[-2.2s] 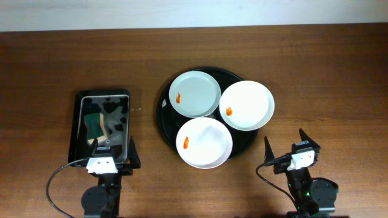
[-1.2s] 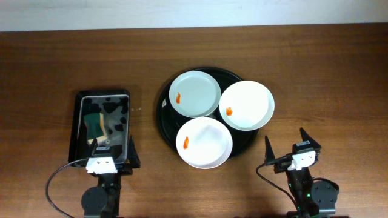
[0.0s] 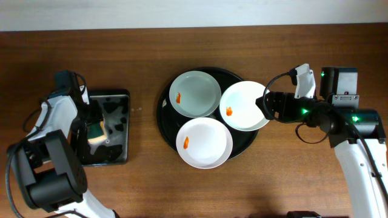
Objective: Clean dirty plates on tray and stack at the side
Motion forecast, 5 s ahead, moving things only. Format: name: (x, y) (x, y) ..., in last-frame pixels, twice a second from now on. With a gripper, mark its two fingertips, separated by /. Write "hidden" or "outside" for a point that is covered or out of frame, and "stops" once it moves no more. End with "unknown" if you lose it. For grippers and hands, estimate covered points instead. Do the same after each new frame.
grey plate: (195, 94) (195, 94) (195, 94) (195, 94) (195, 94) (195, 94) (195, 94) (195, 94) (191, 97) (198, 94) (212, 87)
white plate: (247, 105) (247, 105) (247, 105) (247, 105) (246, 105) (246, 105) (247, 113) (247, 114) (247, 114) (247, 115) (247, 117)
green and yellow sponge: (95, 128) (98, 130) (100, 130) (106, 116) (141, 108) (176, 101) (186, 100) (182, 101) (174, 98) stops
robot's left gripper: (87, 123)/(100, 119) (85, 117)/(100, 112) (97, 129)/(98, 129) (96, 113)/(97, 112) (181, 72)/(181, 72) (185, 95)/(185, 95) (184, 93)/(185, 93) (184, 98)/(184, 98) (173, 99)/(173, 99) (169, 90)/(169, 90) (172, 92)/(173, 92)
robot's right gripper: (257, 101)/(281, 102) (257, 101)/(281, 102) (257, 101)/(281, 102) (257, 100)/(281, 101) (250, 94)/(268, 96) (216, 88)/(226, 87) (215, 93)/(220, 92) (217, 94)/(218, 94) (219, 94)/(219, 94) (209, 88)/(220, 87) (222, 92)/(222, 92)

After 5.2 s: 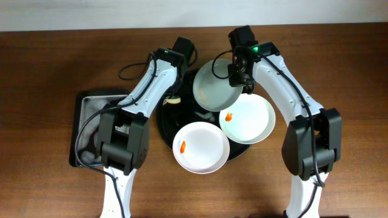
grey plate: (218, 85) (229, 64) (231, 64) (290, 60) (341, 103) stops
pale pink plate: (201, 148) (201, 148) (201, 148) (201, 148) (201, 148) (201, 148) (201, 148) (201, 148) (193, 143) (184, 136) (184, 136)
green and yellow sponge: (173, 99) (175, 99) (175, 99) (176, 99) (180, 100) (118, 122) (111, 129) (155, 89) (202, 92) (232, 104) (231, 108)
robot's left gripper: (174, 92)/(174, 92) (177, 93)/(177, 93) (177, 93)/(177, 93) (178, 93)/(178, 93) (182, 95)/(182, 95) (101, 116)/(101, 115) (108, 117)/(108, 117) (135, 92)/(135, 92) (226, 101)/(230, 102) (232, 105)/(233, 106) (245, 117)/(245, 117)
robot's right gripper: (242, 80)/(242, 79) (250, 61)/(250, 61) (249, 61)/(249, 61) (320, 71)/(321, 71) (348, 101)/(354, 111) (274, 78)/(301, 81) (255, 85)/(284, 84) (263, 107)/(290, 116) (267, 128)/(269, 129) (270, 123)/(270, 123) (272, 119)/(273, 119)

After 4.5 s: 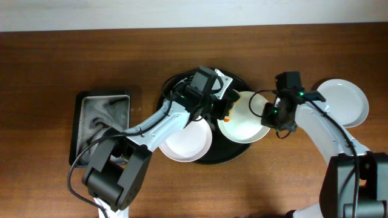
white plate: (244, 117) (246, 117) (247, 117) (247, 117) (244, 116) (254, 114) hidden hidden hidden (236, 111) (246, 106)
green and yellow sponge: (232, 104) (231, 108) (231, 113) (229, 115) (226, 116) (211, 99) (190, 81) (199, 89) (211, 99) (222, 109) (201, 104)
robot's left gripper: (232, 105)/(233, 106) (245, 117)/(245, 117) (236, 120)/(237, 120) (231, 116)/(231, 116) (226, 115)/(226, 115) (213, 92)/(213, 92) (189, 79)/(189, 79) (201, 87)/(201, 87) (227, 109)/(227, 109) (223, 105)/(223, 105) (206, 92)/(206, 92)
robot's right gripper: (270, 123)/(270, 123) (272, 119)/(273, 119) (275, 119)/(275, 119) (272, 116)/(284, 119) (270, 120)/(270, 120) (280, 120)/(280, 120) (276, 91)/(276, 91) (267, 107)/(267, 107) (263, 114)/(263, 114) (264, 115)/(264, 115) (274, 106)/(274, 106)

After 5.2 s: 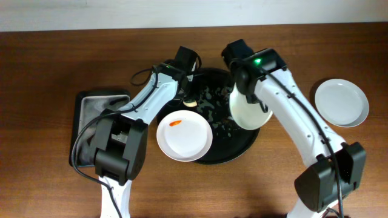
white plate: (251, 104) (253, 85) (328, 82) (342, 102) stops
green and yellow sponge: (190, 102) (190, 102) (192, 103) (192, 106) (158, 119) (125, 132) (109, 139) (112, 138) (111, 136) (109, 134) (106, 131)
rectangular soapy water basin: (100, 128) (100, 128) (100, 128) (100, 128) (100, 128) (100, 128) (100, 127) (100, 122) (100, 119) stops
robot's left gripper: (193, 95)/(193, 95) (193, 96)/(193, 96) (195, 96)/(195, 96) (197, 98)/(197, 98) (104, 125)/(105, 125) (98, 123)/(103, 121) (97, 125)/(103, 123) (105, 125)/(107, 123) (106, 133)/(112, 130) (106, 130)/(107, 129) (102, 126)/(102, 126)
robot's right gripper: (274, 89)/(274, 89) (261, 80)/(261, 80) (363, 101)/(363, 101) (346, 86)/(356, 96) (214, 136)/(226, 136) (209, 137)/(221, 137) (209, 137)/(221, 137) (209, 137)/(221, 138) (208, 136)/(221, 137) (208, 135)/(220, 136) (203, 147)/(214, 150)

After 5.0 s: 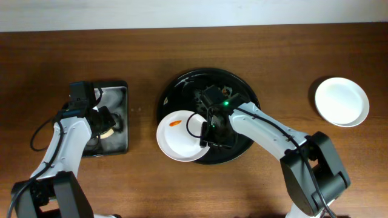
pale pink plate: (184, 136) (198, 124) (207, 115) (206, 116) (206, 116) (206, 116) (206, 116) (203, 115) (199, 113) (203, 109) (219, 102)
green and yellow sponge: (106, 131) (106, 131) (107, 129) (109, 127) (110, 122) (161, 111) (195, 114) (189, 116) (185, 114) (183, 112) (183, 111)
robot's left gripper: (102, 126)/(102, 126) (102, 126)/(102, 126) (102, 126)/(102, 126) (106, 117)/(106, 117) (109, 123)/(109, 123) (173, 86)/(173, 86) (198, 117)/(198, 117) (186, 108)/(186, 108) (180, 105)/(180, 105) (184, 102)/(184, 102) (182, 101)/(183, 101)
robot's right gripper: (202, 147)/(215, 150) (228, 127)/(228, 127) (226, 118)/(234, 119) (230, 119)/(232, 119) (230, 119)/(232, 120) (231, 120)/(231, 120) (231, 120)/(231, 120) (234, 120)/(234, 120) (216, 118)/(224, 119) (233, 117)/(233, 117) (267, 96)/(267, 96)

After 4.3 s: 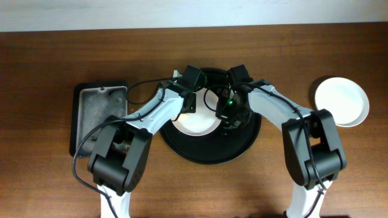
pale pink plate: (196, 111) (212, 105) (228, 98) (244, 92) (279, 81) (316, 85) (342, 101) stops
green and yellow sponge: (183, 113) (183, 112) (183, 111) (182, 110) (182, 110) (183, 111) (186, 114) (102, 125) (104, 126) stops
robot's left gripper: (180, 105)/(180, 105) (181, 101)/(182, 101) (184, 102)/(184, 102) (184, 102)/(184, 102) (184, 103)/(185, 103) (184, 104)/(185, 103) (188, 108)/(188, 108) (102, 118)/(102, 118) (86, 104)/(117, 96) (84, 108)/(118, 101) (84, 108)/(118, 101)
robot's right gripper: (221, 118)/(221, 118) (252, 112)/(252, 112) (261, 92)/(261, 92) (260, 89)/(261, 89) (273, 90)/(273, 90) (365, 111)/(365, 111) (358, 73)/(368, 84) (289, 79)/(304, 84) (276, 85)/(291, 84) (248, 103)/(277, 89) (282, 143)/(319, 136)

